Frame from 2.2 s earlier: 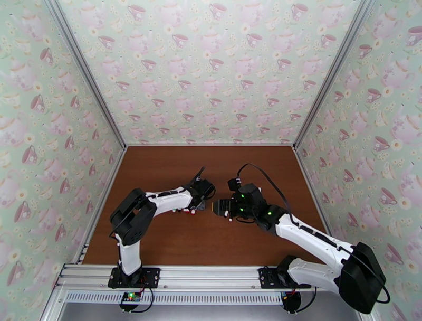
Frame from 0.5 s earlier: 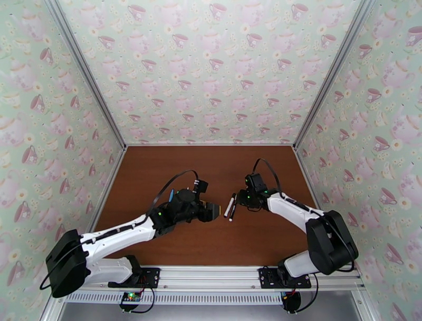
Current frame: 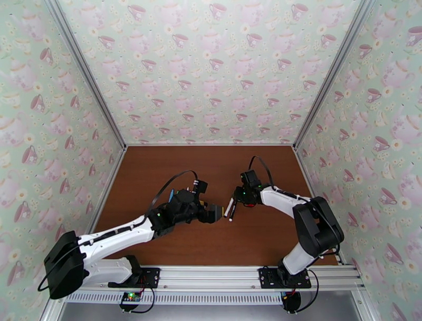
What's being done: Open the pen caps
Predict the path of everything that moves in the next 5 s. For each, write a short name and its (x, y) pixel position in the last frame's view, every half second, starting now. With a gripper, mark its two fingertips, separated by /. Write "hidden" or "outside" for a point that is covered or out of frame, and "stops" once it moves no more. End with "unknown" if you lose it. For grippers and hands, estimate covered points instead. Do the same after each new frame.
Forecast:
black pen with pale pink ends: (233, 209) (233, 209) (233, 209) (234, 209) (234, 207) (230, 203) (224, 203) (221, 203) (217, 203) stops
right gripper: (234, 195)/(237, 199) (234, 196)/(238, 199) (234, 197)/(239, 199) (234, 197)/(238, 199) (234, 192)/(236, 195) (230, 183)/(231, 188) (225, 181)/(224, 187) (223, 181)/(222, 187) (220, 182)/(219, 188) (218, 183)/(217, 189) (217, 185)/(216, 190)

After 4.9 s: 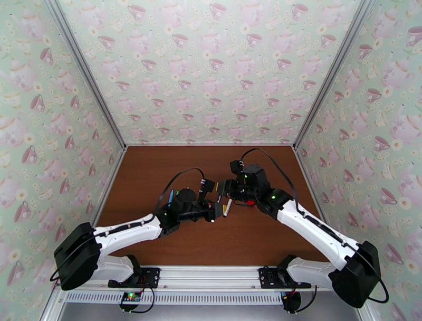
black pen with pale pink ends: (217, 205) (218, 206) (221, 207) (226, 213) (214, 207) (214, 207) (214, 207) (214, 207) (214, 208) (213, 208) (210, 205)
left gripper: (226, 207)/(225, 211) (226, 208)/(225, 212) (231, 210)/(231, 212) (231, 221)/(229, 226) (221, 210)/(220, 215) (222, 210)/(222, 214) (223, 211)/(222, 215) (223, 211)/(222, 215) (222, 211)/(222, 215) (220, 211)/(219, 215) (213, 208)/(214, 211)
right gripper: (217, 184)/(216, 190) (218, 186)/(217, 191) (223, 185)/(223, 188) (242, 174)/(240, 179) (249, 191)/(249, 196) (255, 197)/(256, 201) (257, 199)/(260, 201) (256, 199)/(259, 201) (253, 196)/(257, 199) (250, 193)/(253, 198) (246, 195)/(247, 200)

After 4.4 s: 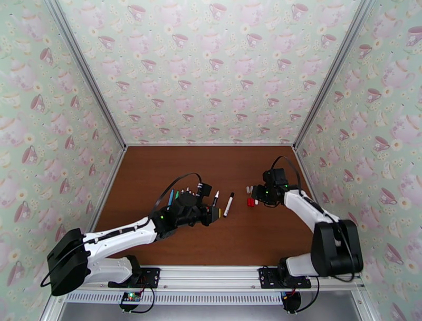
black pen with pale pink ends: (214, 208) (211, 206) (208, 203) (203, 208) (200, 207) stops
left gripper: (221, 211)/(220, 215) (214, 209)/(215, 211) (208, 207)/(210, 208) (202, 207)/(205, 208) (200, 206)/(202, 206) (199, 203)/(202, 203) (199, 204)/(203, 204) (201, 206)/(206, 207) (202, 207)/(208, 209) (216, 206)/(216, 215) (216, 206)/(216, 215)
right gripper: (251, 192)/(254, 197) (247, 195)/(248, 200) (243, 197)/(242, 202) (241, 197)/(241, 203) (241, 199)/(241, 204) (241, 199)/(241, 204) (241, 197)/(240, 203) (241, 195)/(239, 202) (241, 194)/(239, 201) (234, 189)/(232, 197) (230, 190)/(233, 196)

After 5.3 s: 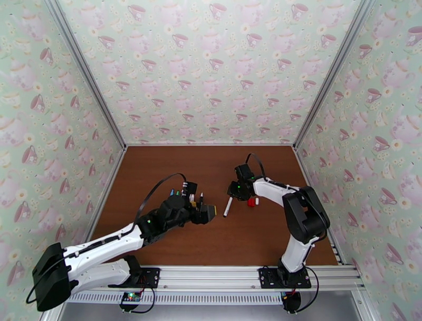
white marker: (228, 206) (228, 206) (226, 206) (221, 207) (215, 207) (214, 207) (213, 208) (214, 210) (215, 211) (215, 211) (221, 213)
black marker cap: (232, 195) (232, 195) (228, 194) (223, 193) (217, 192) (216, 192) (216, 192) (218, 196) (219, 195) (220, 194) hidden
left gripper: (215, 206)/(216, 214) (215, 207)/(216, 215) (215, 209)/(216, 217) (219, 207)/(219, 214) (224, 205)/(223, 211) (223, 205)/(223, 210) (222, 206)/(222, 210) (224, 209)/(223, 212) (225, 211)/(224, 214) (226, 211)/(224, 214) (230, 214)/(229, 219)
right gripper: (229, 192)/(234, 196) (229, 194)/(233, 196) (226, 194)/(229, 195) (221, 191)/(223, 194) (217, 188)/(216, 193) (215, 188)/(214, 193) (214, 187)/(213, 193) (212, 188)/(210, 193) (214, 187)/(212, 192) (214, 186)/(214, 192) (223, 181)/(222, 187)

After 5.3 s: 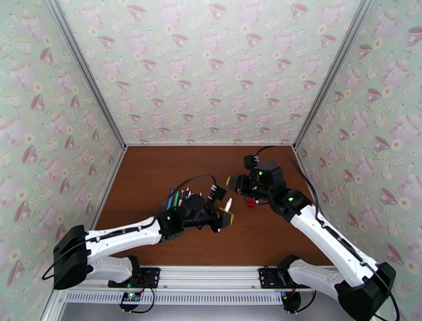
left gripper: (233, 216)/(232, 221) (233, 225)/(231, 230) (228, 219)/(226, 224) (226, 216)/(224, 220) (226, 217)/(225, 221) (226, 217)/(225, 221) (227, 217)/(226, 221) stops
right gripper: (228, 178)/(227, 184) (238, 173)/(236, 178) (248, 187)/(248, 192) (260, 198)/(261, 201) (259, 198)/(262, 201) (258, 197)/(262, 199) (258, 197)/(262, 199) (258, 197)/(263, 200) (258, 199)/(263, 201) (258, 201)/(264, 203) (258, 203)/(265, 205)

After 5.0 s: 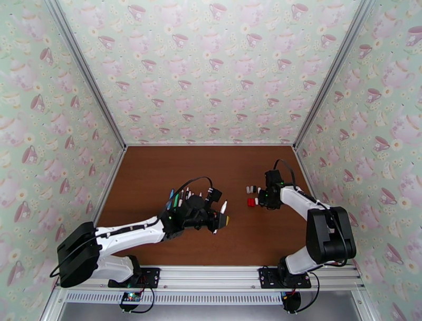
white marker: (221, 217) (222, 218) (222, 218) (222, 217) (223, 217) (223, 217) (222, 217) (217, 216) (211, 209) (208, 205) (207, 203)
black marker cap: (262, 205) (262, 215) (262, 214) (262, 212) (261, 209) (260, 205) (260, 203) hidden hidden hidden hidden
left gripper: (229, 219)/(228, 223) (231, 220)/(229, 224) (231, 220)/(229, 224) (232, 219)/(230, 223) (232, 219)/(231, 223) (232, 219)/(231, 223) (231, 218)/(229, 223) (225, 217)/(224, 222) (213, 213)/(215, 214) (208, 208)/(211, 209) (206, 204)/(209, 205)
right gripper: (258, 203)/(265, 205) (259, 213)/(270, 214) (258, 212)/(269, 213) (258, 211)/(266, 213) (258, 209)/(263, 211) (257, 205)/(262, 207) (256, 201)/(261, 204) (253, 196)/(256, 201) (244, 196)/(243, 203) (233, 203)/(231, 212) (223, 210)/(222, 219)

